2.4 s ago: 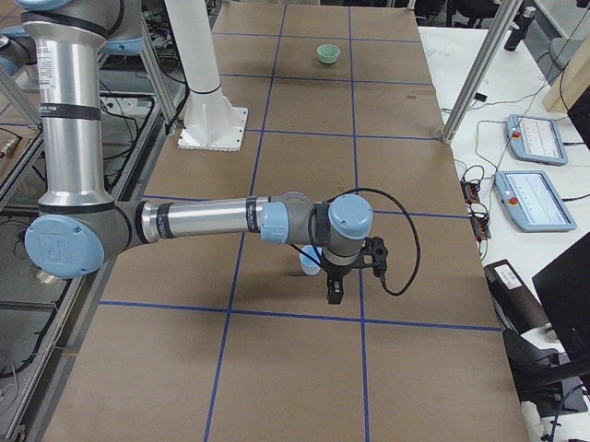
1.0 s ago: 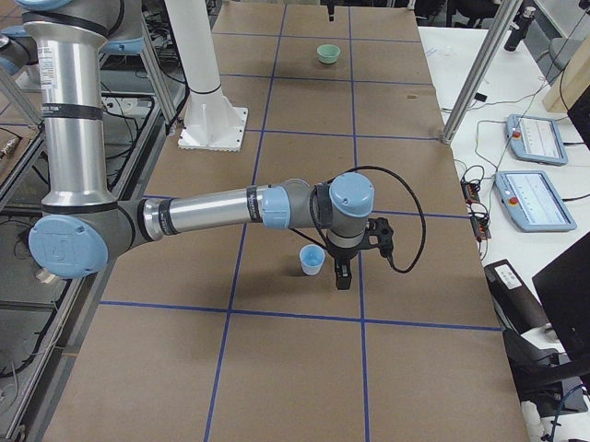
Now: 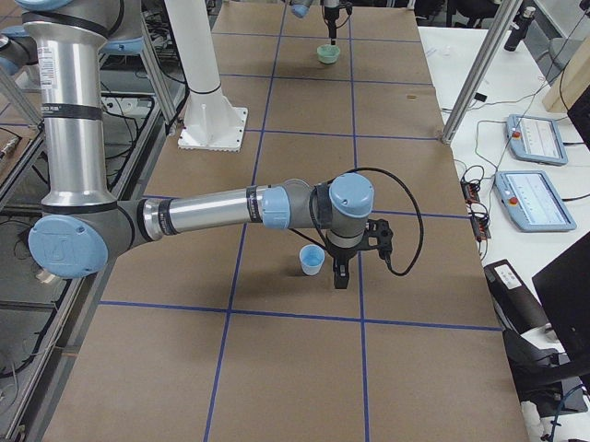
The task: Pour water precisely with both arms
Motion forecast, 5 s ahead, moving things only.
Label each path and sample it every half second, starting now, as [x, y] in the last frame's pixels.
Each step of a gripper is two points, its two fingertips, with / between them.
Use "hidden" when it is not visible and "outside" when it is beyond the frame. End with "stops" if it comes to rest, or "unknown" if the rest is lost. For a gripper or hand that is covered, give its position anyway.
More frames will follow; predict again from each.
green bowl: [328, 53] [328, 53] [328, 53] [331, 53] [335, 53] [339, 53] [342, 80] [345, 107] [345, 124] [342, 131] [342, 131]
robot's left gripper: [338, 35]/[340, 42] [334, 41]/[335, 49] [333, 44]/[334, 50] [333, 47]/[333, 49] [333, 47]/[333, 48] [344, 46]/[344, 46] [360, 68]/[360, 68] [351, 102]/[351, 102] [346, 117]/[346, 117] [343, 120]/[344, 122] [346, 103]/[352, 110]

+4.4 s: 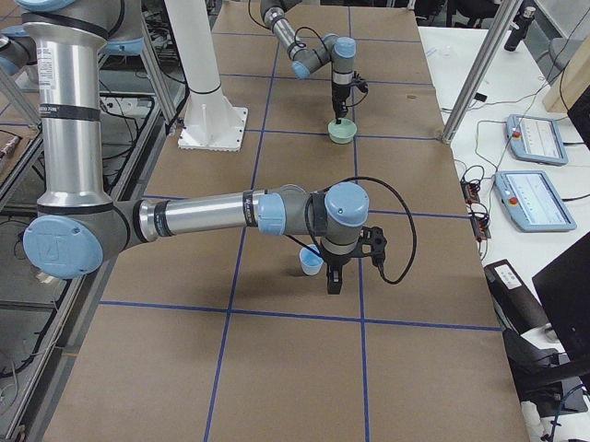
robot's left gripper: [344, 121]/[344, 122] [345, 107]/[351, 114] [359, 60]/[366, 68] [361, 47]/[368, 55] [359, 47]/[366, 56] [358, 47]/[365, 56] stops
robot's right gripper: [331, 257]/[332, 288] [336, 251]/[338, 282] [330, 235]/[333, 265] [307, 248]/[308, 278] [303, 234]/[298, 262] [304, 227]/[292, 250] [299, 229]/[286, 250] [300, 235]/[287, 254] [303, 239]/[291, 258] [305, 241]/[293, 260] [307, 246]/[296, 265]

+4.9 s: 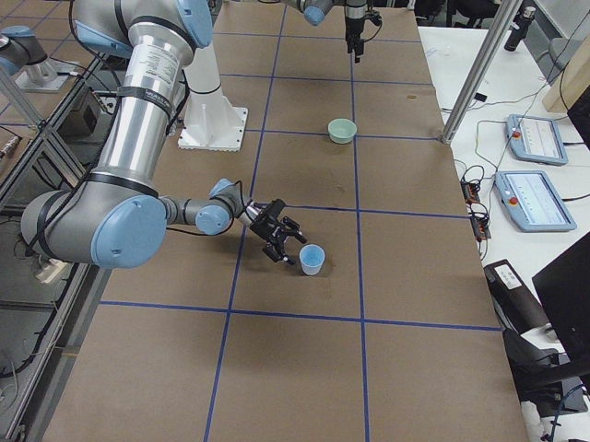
robot's right gripper: [306, 244]/[295, 264] [308, 247]/[298, 266] [310, 247]/[301, 267] [310, 252]/[301, 271] [310, 255]/[300, 274] [311, 257]/[301, 276] [314, 259]/[304, 278] [315, 258]/[305, 277] [317, 261]/[307, 280] [320, 260]/[310, 278] [323, 263]/[313, 283]

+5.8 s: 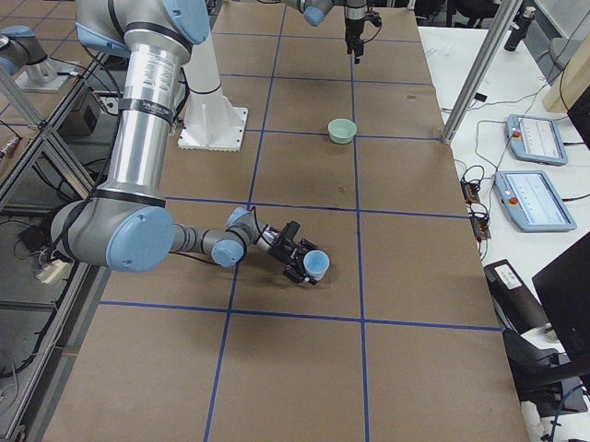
light blue cup: [315, 265] [338, 253] [360, 240] [377, 221] [375, 179] [372, 137] [358, 127] [343, 116] [334, 113] [330, 117] [326, 122]
robot's left gripper: [357, 52]/[363, 61] [356, 51]/[363, 60] [356, 51]/[363, 60] [356, 51]/[362, 61] [356, 52]/[362, 61] [355, 52]/[362, 61] [355, 49]/[361, 57] [355, 40]/[358, 49] stops
robot's right gripper: [325, 264]/[317, 284] [331, 264]/[324, 280] [353, 256]/[348, 272] [387, 225]/[387, 241] [393, 182]/[398, 197] [372, 142]/[380, 154] [349, 121]/[358, 132] [334, 114]/[344, 124] [330, 113]/[341, 121] [325, 119]/[336, 127] [321, 122]/[332, 129]

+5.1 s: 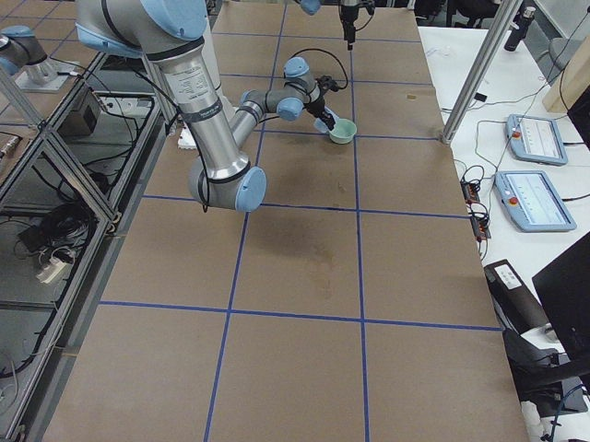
light blue cup: [324, 123] [327, 126] [328, 127] [327, 126] [327, 126] [327, 125] [330, 124] [332, 123] [339, 129] [350, 143] [361, 157]
robot's right gripper: [321, 122]/[332, 130] [322, 125]/[332, 133] [325, 126]/[335, 134] [325, 126]/[335, 134] [323, 126]/[333, 134] [323, 127]/[334, 134] [324, 129]/[335, 135] [327, 123]/[338, 130] [335, 114]/[345, 122] [348, 116]/[355, 127] [359, 162]/[361, 175]

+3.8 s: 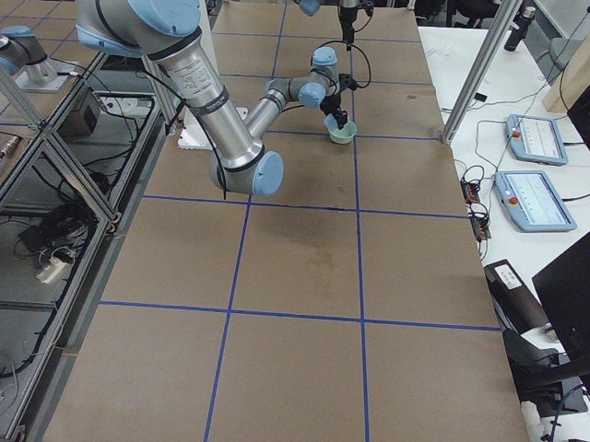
light blue cup: [334, 122] [345, 136] [356, 150] [355, 169] [343, 191] [331, 213] [320, 222] [311, 224] [307, 226] [302, 228] [299, 230]
robot's right gripper: [330, 121]/[340, 129] [342, 107]/[351, 117] [354, 137]/[360, 149] [361, 186]/[358, 200] [349, 205]/[341, 219] [339, 217]/[330, 231] [332, 225]/[323, 239] [320, 224]/[312, 238] [315, 225]/[307, 239] [313, 228]/[305, 242] [310, 231]/[303, 245]

